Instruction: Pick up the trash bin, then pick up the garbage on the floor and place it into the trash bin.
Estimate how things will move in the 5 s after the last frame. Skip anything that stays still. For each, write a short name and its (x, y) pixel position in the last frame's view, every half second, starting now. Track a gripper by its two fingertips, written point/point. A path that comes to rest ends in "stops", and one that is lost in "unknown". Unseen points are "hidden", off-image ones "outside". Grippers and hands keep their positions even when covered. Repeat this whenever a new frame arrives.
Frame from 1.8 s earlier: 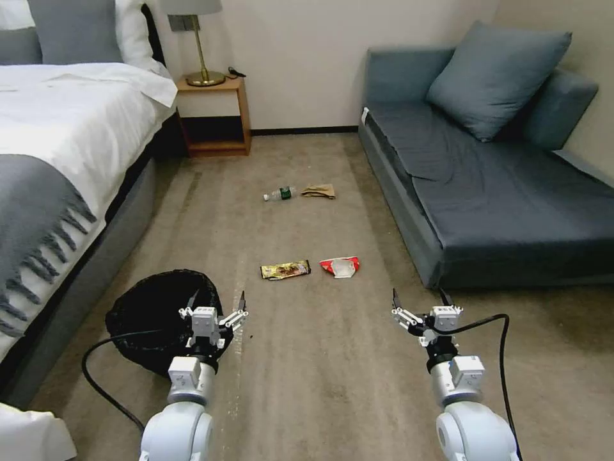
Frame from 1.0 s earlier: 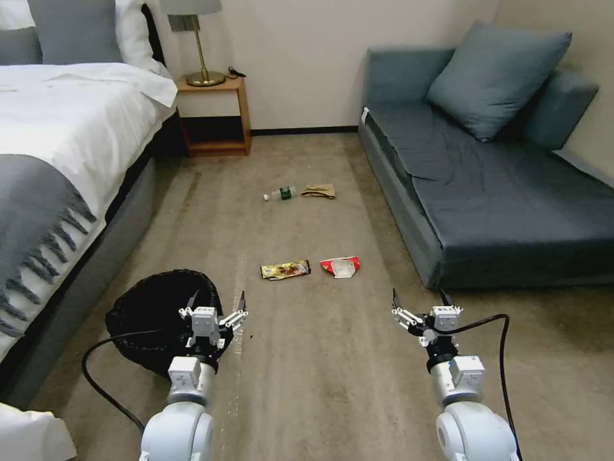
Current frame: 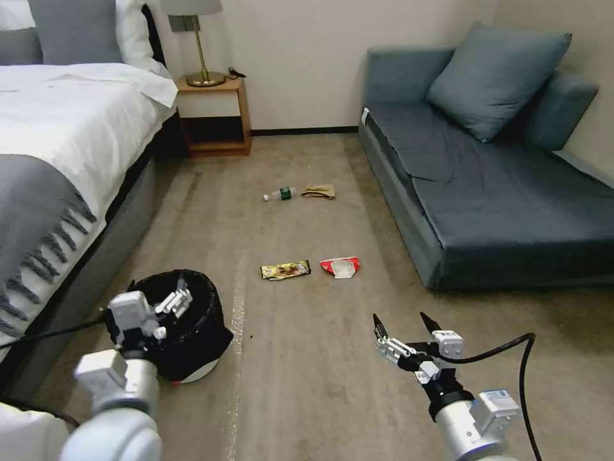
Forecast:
robot's left gripper: (135, 285)/(183, 275) (124, 291)/(168, 285) (78, 306)/(124, 297) (76, 308)/(120, 300) (83, 318)/(125, 308) (85, 319)/(124, 308) (95, 319)/(133, 308) (104, 322)/(139, 308) (111, 326)/(142, 312) (127, 321)/(137, 316) (126, 319)/(132, 316)
robot's right gripper: (423, 315)/(376, 316) (423, 314)/(378, 315) (422, 313)/(377, 315) (420, 311)/(376, 313) (420, 313)/(377, 315) (416, 314)/(373, 317) (413, 314)/(371, 318) (410, 315)/(368, 319) stops

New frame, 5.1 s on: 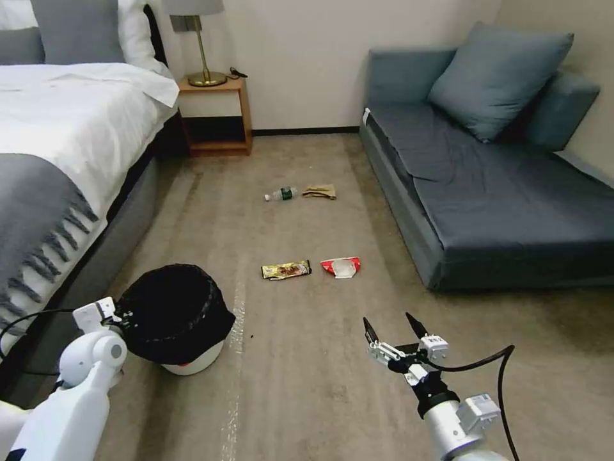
trash bin with black liner: (174, 318) (161, 320) (149, 322) (142, 323) stops
yellow snack wrapper: (286, 270) (286, 270) (286, 270) (286, 270) (285, 274) (286, 280) (284, 289) (283, 299) (282, 311) (281, 325) (280, 340)
red and white wrapper: (342, 267) (341, 267) (341, 267) (341, 267) (341, 271) (342, 277) (342, 285) (343, 295) (345, 307) (346, 320) (347, 334)
robot's left gripper: (122, 318)/(128, 316) (99, 302)/(102, 301) (90, 303)/(93, 302) (92, 313)/(95, 312) (92, 313)/(96, 313) (93, 310)/(97, 309) (93, 310)/(97, 309) (93, 312)/(96, 311) stops
robot's right gripper: (408, 316)/(367, 320) (408, 315)/(366, 319) (404, 310)/(362, 317) (406, 310)/(364, 318) (406, 311)/(364, 319) (405, 312)/(363, 320) (403, 314)/(361, 322) (402, 316)/(360, 325) (399, 317)/(358, 327) stops

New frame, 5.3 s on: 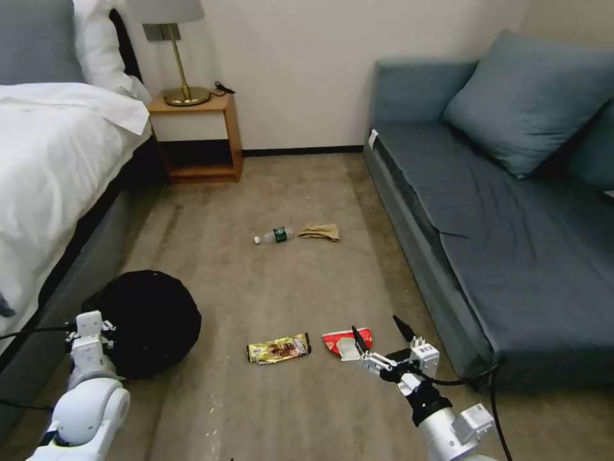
trash bin with black liner: (140, 324) (138, 321) (127, 313) (121, 317) (121, 317) (121, 313) (120, 314) (119, 318) (119, 319) (117, 322) (115, 327)
yellow snack wrapper: (279, 349) (277, 367) (277, 369) (277, 369) (277, 369) (277, 369) (277, 369) (277, 369) (275, 369) (276, 368) (275, 355)
red and white wrapper: (348, 343) (350, 361) stops
robot's left gripper: (93, 314)/(96, 313) (90, 311)/(94, 310) (77, 302)/(81, 302) (70, 308)/(74, 307) (69, 308)/(73, 307) (68, 305)/(72, 305) (68, 303)/(72, 302) (68, 306)/(72, 305) (69, 308)/(73, 307) (69, 307)/(73, 307) (67, 314)/(71, 314)
robot's right gripper: (395, 319)/(355, 329) (392, 316)/(354, 326) (398, 286)/(366, 304) (374, 266)/(351, 284) (330, 275)/(313, 298) (305, 305)/(293, 333) (291, 351)/(285, 385) (292, 351)/(286, 385) (292, 358)/(287, 383) (291, 364)/(290, 371) (296, 362)/(296, 362)

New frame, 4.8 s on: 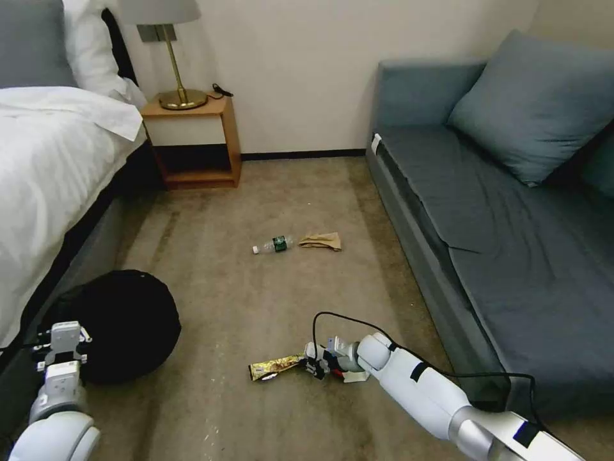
trash bin with black liner: (114, 326) (115, 329) (139, 313) (152, 304) (154, 302) (155, 302) (156, 302) (152, 304) (146, 306) stops
yellow snack wrapper: (279, 366) (268, 338) (203, 290) (150, 271) (136, 279) (142, 292) (148, 305) (145, 310) (142, 313) stops
robot's left gripper: (66, 313)/(70, 312) (67, 316)/(71, 316) (92, 308)/(96, 307) (102, 300)/(106, 299) (106, 292)/(110, 291) (108, 295)/(112, 294) (106, 294)/(110, 294) (100, 299)/(104, 298) (94, 303)/(98, 302) stops
robot's right gripper: (296, 365)/(296, 365) (291, 350)/(291, 351) (237, 293)/(237, 293) (167, 288)/(167, 288) (171, 297)/(171, 297) (178, 301)/(178, 302) (178, 292)/(164, 308) (210, 279)/(189, 309) (287, 300)/(277, 333) (337, 324)/(332, 357) (349, 345)/(345, 378)

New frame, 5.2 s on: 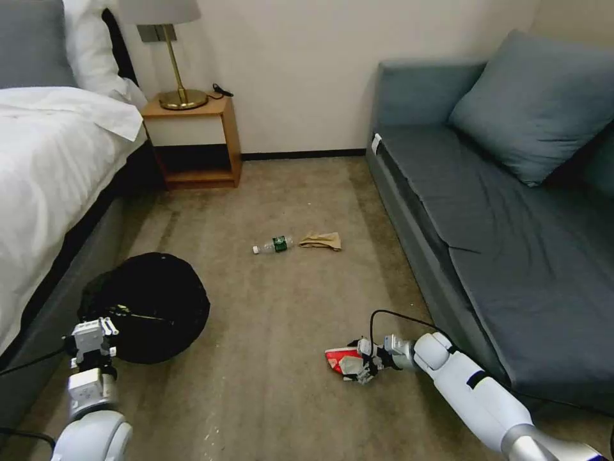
trash bin with black liner: (145, 307) (147, 306) (149, 305) (151, 304) (154, 303) (157, 302) (165, 305) (168, 309) (159, 310) (149, 310) (144, 311)
yellow snack wrapper: (140, 314) (143, 313) (145, 312) (147, 311) (150, 309) (153, 307) (161, 311) (158, 317) (154, 319) (149, 321) (147, 323)
red and white wrapper: (350, 362) (349, 361) (337, 345) (285, 303) (225, 280) (174, 276) (193, 296) (185, 311) (175, 314) (164, 318) (158, 321)
robot's left gripper: (94, 303)/(98, 302) (98, 300)/(101, 299) (99, 302)/(103, 301) (101, 299)/(105, 298) (107, 300)/(111, 300) (109, 297)/(113, 296) (113, 301)/(117, 300) (117, 306)/(121, 305) (97, 304)/(100, 303) (93, 305)/(97, 304) (91, 314)/(95, 313)
robot's right gripper: (350, 345)/(346, 375) (349, 352)/(348, 364) (343, 354)/(343, 354) (286, 303)/(286, 304) (214, 267)/(214, 267) (169, 278)/(169, 278) (189, 295)/(189, 295) (181, 285)/(171, 299) (166, 270)/(134, 304) (250, 263)/(222, 288) (286, 260)/(261, 281)

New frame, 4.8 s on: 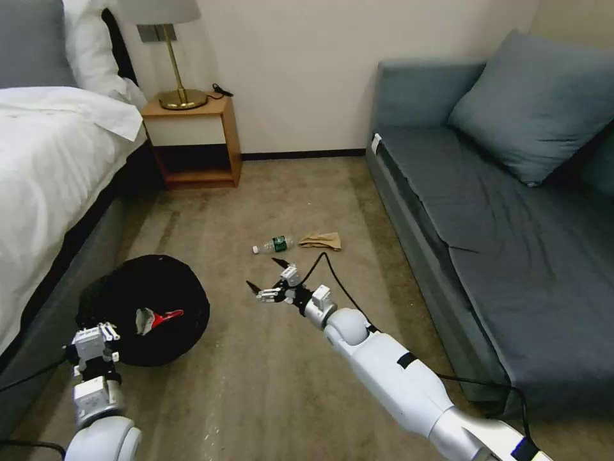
trash bin with black liner: (144, 310) (144, 313) (145, 317) (144, 317) (144, 315) (143, 315) (142, 315) (138, 318) (135, 321) (132, 325) (130, 330)
yellow snack wrapper: (147, 322) (147, 325) (147, 327) (146, 327) (146, 326) (145, 326) (144, 326) (140, 329) (137, 332) (135, 337) (133, 342)
red and white wrapper: (158, 320) (158, 323) (158, 325) (158, 326) (158, 325) (156, 325) (156, 325) (152, 328) (148, 330) (146, 335) (144, 340)
robot's left gripper: (93, 310)/(96, 309) (90, 316)/(94, 315) (93, 318)/(97, 317) (93, 316)/(97, 315) (93, 315)/(97, 313) (93, 313)/(97, 312) (92, 312)/(95, 311) (92, 314)/(95, 313) (80, 320)/(84, 319) (78, 326)/(82, 325) (77, 329)/(81, 328)
robot's right gripper: (277, 259)/(252, 281) (286, 261)/(260, 281) (284, 263)/(259, 284) (284, 264)/(258, 284) (284, 264)/(258, 284) (284, 264)/(258, 284) (282, 266)/(257, 287) (282, 268)/(257, 290) (275, 266)/(258, 292) (269, 270)/(257, 298) (286, 280)/(276, 308)

